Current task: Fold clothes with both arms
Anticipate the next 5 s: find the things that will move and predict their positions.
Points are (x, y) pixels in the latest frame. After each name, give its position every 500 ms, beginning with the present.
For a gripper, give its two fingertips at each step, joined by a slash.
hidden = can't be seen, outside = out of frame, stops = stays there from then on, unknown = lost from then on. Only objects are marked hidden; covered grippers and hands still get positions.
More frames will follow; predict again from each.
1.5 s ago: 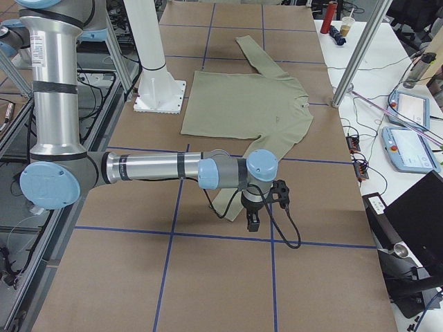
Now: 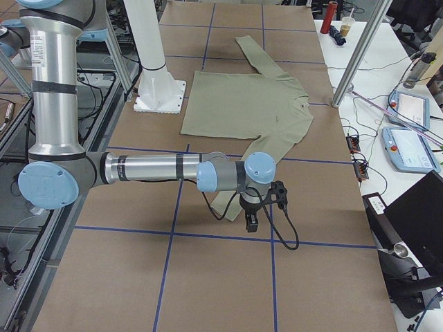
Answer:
robot's right gripper: (245, 205)/(249, 228) (241, 201)/(243, 223) (234, 199)/(234, 220) (232, 203)/(230, 222) (236, 208)/(235, 225) (235, 209)/(234, 226) (233, 213)/(233, 224) (233, 215)/(233, 215) (240, 182)/(240, 182) (258, 134)/(258, 135) (268, 100)/(268, 101)

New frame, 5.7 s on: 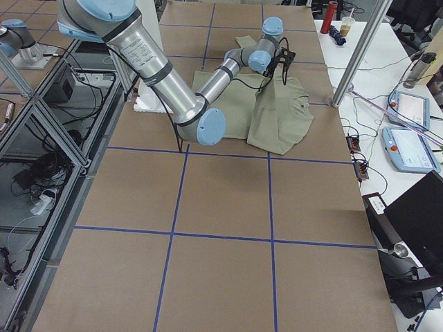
robot's left gripper: outside/(258, 1) outside/(258, 2) outside/(258, 2) outside/(258, 2) (261, 6)/(256, 11) (256, 22)/(254, 26) (250, 31)/(248, 35) (249, 34)/(247, 37) stops
robot's right gripper: (270, 76)/(270, 76) (265, 65)/(265, 66) (264, 65)/(264, 65) (264, 62)/(264, 64) (266, 55)/(262, 64) (271, 72)/(264, 85) (266, 84)/(260, 97) stops

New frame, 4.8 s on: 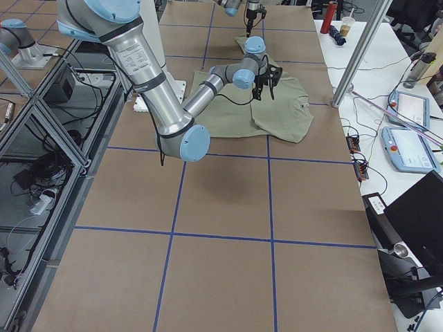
robot's left gripper: (248, 36)/(247, 39) (248, 37)/(247, 39) (247, 38)/(247, 38) (248, 34)/(248, 34) (253, 50)/(253, 50) (258, 81)/(259, 81) (249, 109)/(249, 110) (247, 118)/(247, 118) (244, 102)/(246, 103) (246, 77)/(246, 79) (250, 68)/(249, 71)
robot's right gripper: (266, 86)/(259, 100) (266, 86)/(259, 100) (266, 86)/(259, 100) (268, 103)/(262, 117) (264, 137)/(259, 153) (256, 153)/(252, 170) (252, 155)/(248, 173) (252, 156)/(247, 174) (252, 151)/(247, 169) (236, 124)/(229, 139) (210, 111)/(201, 124)

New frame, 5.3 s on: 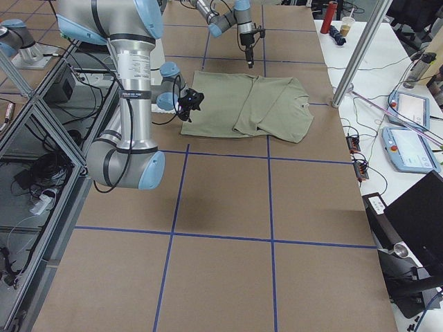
robot's left gripper: (252, 66)/(251, 69) (252, 66)/(251, 69) (252, 66)/(250, 69) (252, 66)/(250, 69) (252, 66)/(250, 69) (250, 64)/(249, 67) (229, 61)/(230, 64) (217, 62)/(218, 66) (206, 62)/(208, 67) (202, 66)/(203, 71) (200, 69)/(200, 73)
robot's right gripper: (199, 111)/(191, 122) (191, 120)/(183, 129) (189, 127)/(181, 135) (188, 129)/(181, 136) (185, 131)/(182, 134) (183, 131)/(183, 132) (184, 128)/(184, 128) (185, 127)/(185, 127) stops

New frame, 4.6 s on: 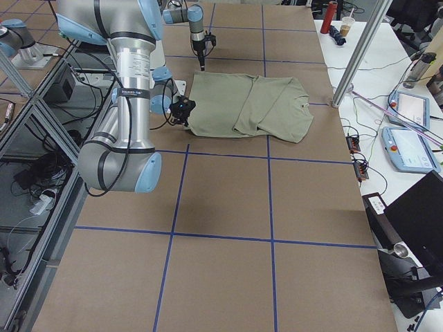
olive green long-sleeve shirt: (247, 107) (247, 107) (247, 107) (247, 107) (247, 106) (246, 104) (245, 102) (251, 102) (258, 104) (266, 105) (269, 106)
robot's left gripper: (202, 66)/(203, 71) (199, 69)/(200, 74) (196, 70)/(197, 74) (195, 71)/(196, 75) (195, 73)/(195, 73) (192, 68)/(192, 68) (190, 53)/(190, 53) (207, 49)/(207, 49) (244, 56)/(244, 56) (261, 59)/(261, 60) (272, 67)/(272, 67)
robot's right gripper: (187, 126)/(187, 126) (187, 125)/(186, 126) (186, 125)/(186, 126) (186, 125)/(186, 125) (186, 125)/(185, 125) (183, 122)/(183, 122) (182, 113)/(182, 113) (207, 105)/(207, 106) (247, 111)/(247, 111) (271, 122)/(271, 122) (286, 127)/(286, 127)

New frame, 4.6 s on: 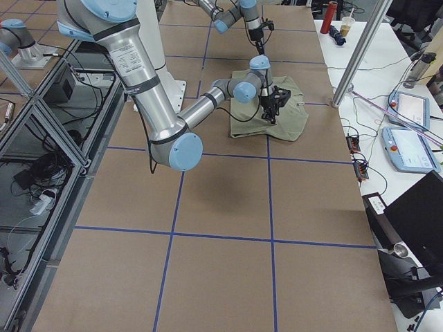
robot's left gripper: (263, 61)/(263, 61) (273, 68)/(273, 68) (278, 67)/(278, 67) (280, 67)/(280, 67) (281, 66)/(281, 67) (282, 62)/(284, 64) stops
robot's right gripper: (273, 123)/(273, 123) (287, 128)/(287, 128) (291, 133)/(291, 134) (291, 136)/(291, 136) (293, 131)/(291, 134) (289, 119)/(282, 132) (264, 121)/(256, 135) (247, 124)/(236, 135) (244, 130)/(234, 139) (245, 132)/(236, 139) (241, 136)/(240, 137)

